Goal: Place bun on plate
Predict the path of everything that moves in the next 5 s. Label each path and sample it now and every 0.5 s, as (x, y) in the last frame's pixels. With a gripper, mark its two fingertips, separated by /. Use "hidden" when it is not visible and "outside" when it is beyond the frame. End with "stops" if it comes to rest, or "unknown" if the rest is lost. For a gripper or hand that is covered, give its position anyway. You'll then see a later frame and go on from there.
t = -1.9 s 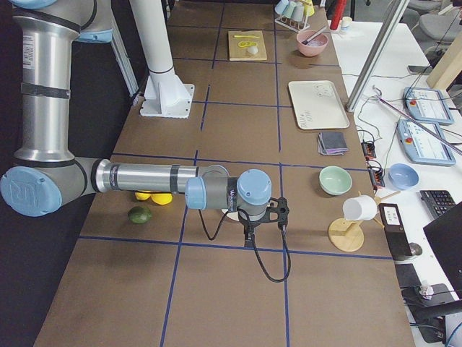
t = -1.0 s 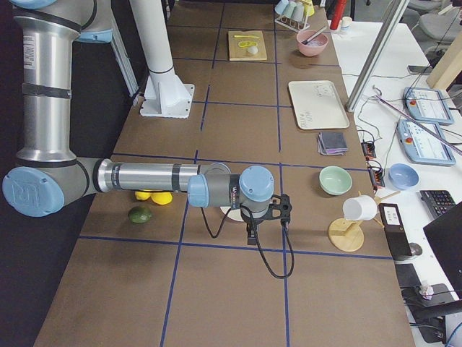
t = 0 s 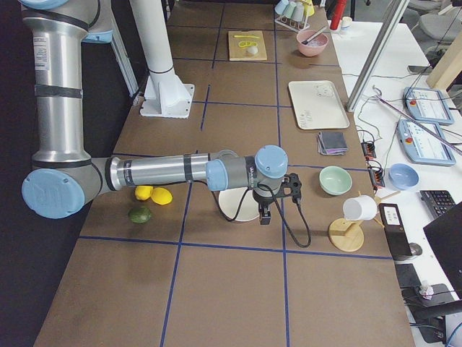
round cream plate: (241, 202) (241, 202) (241, 202) (243, 197) (245, 191) (248, 185) (259, 145) (261, 118) (256, 110) (250, 102) (247, 99)
robot's right gripper: (260, 194)/(262, 218) (257, 198)/(258, 219) (252, 206)/(252, 228) (246, 210)/(246, 230) (245, 217)/(245, 223) (245, 211)/(245, 213) (257, 162)/(257, 163) (255, 118)/(255, 119) (243, 103)/(243, 104) (242, 108)/(242, 109) (242, 110)/(242, 111)

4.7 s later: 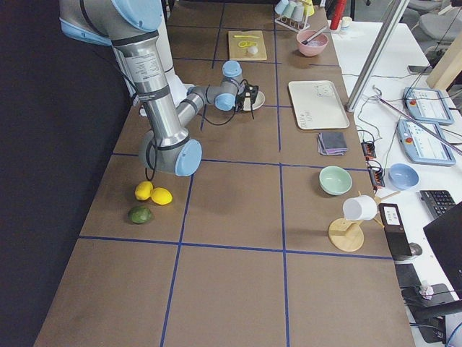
robot's left gripper: outside outside outside outside (250, 5)/(248, 11) (253, 28)/(252, 36) (260, 39)/(259, 47) (258, 43)/(257, 51) (254, 45)/(254, 52) stops
robot's right gripper: (242, 110)/(242, 110) (242, 111)/(242, 112) (247, 106)/(244, 114) (256, 102)/(251, 116) (268, 113)/(267, 127) (275, 138)/(278, 153) (274, 160)/(279, 177) stops

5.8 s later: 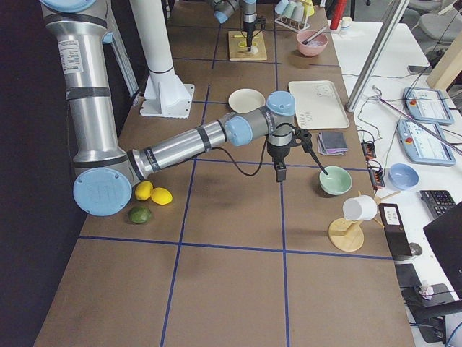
white bun: (252, 50) (253, 50) (253, 49) (254, 49) (254, 48) (255, 54) (247, 78) (248, 93) (249, 98) stops
robot's left gripper: (250, 46)/(249, 51) (251, 47)/(250, 53) (252, 48)/(251, 53) (253, 50)/(253, 51) (253, 49)/(253, 50) (254, 54)/(254, 55) (246, 81)/(246, 82) (248, 97)/(248, 99) (248, 98)/(249, 101) (248, 97)/(249, 102) (248, 93)/(250, 102)
robot's right gripper: (275, 162)/(279, 181) (275, 163)/(278, 182) (274, 164)/(278, 183) (274, 164)/(277, 183) (274, 165)/(277, 184) (272, 166)/(276, 185) (271, 168)/(274, 188) stops

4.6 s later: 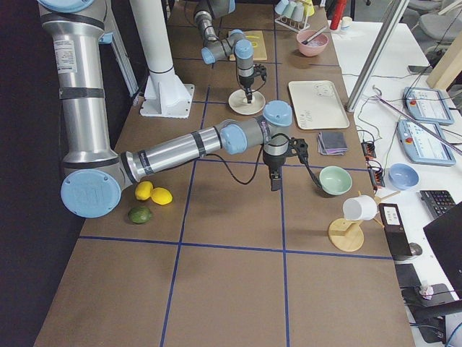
robot's left gripper: (247, 96)/(249, 103) (249, 90)/(251, 100) (255, 62)/(256, 72) (264, 32)/(261, 41) (270, 9)/(267, 16) outside/(265, 3) outside outside stops
robot's right gripper: (271, 170)/(274, 189) (271, 172)/(274, 191) (271, 192)/(276, 214) (263, 215)/(269, 240) (255, 220)/(259, 246) (257, 218)/(261, 245) (257, 222)/(261, 248) (257, 223)/(260, 249) stops

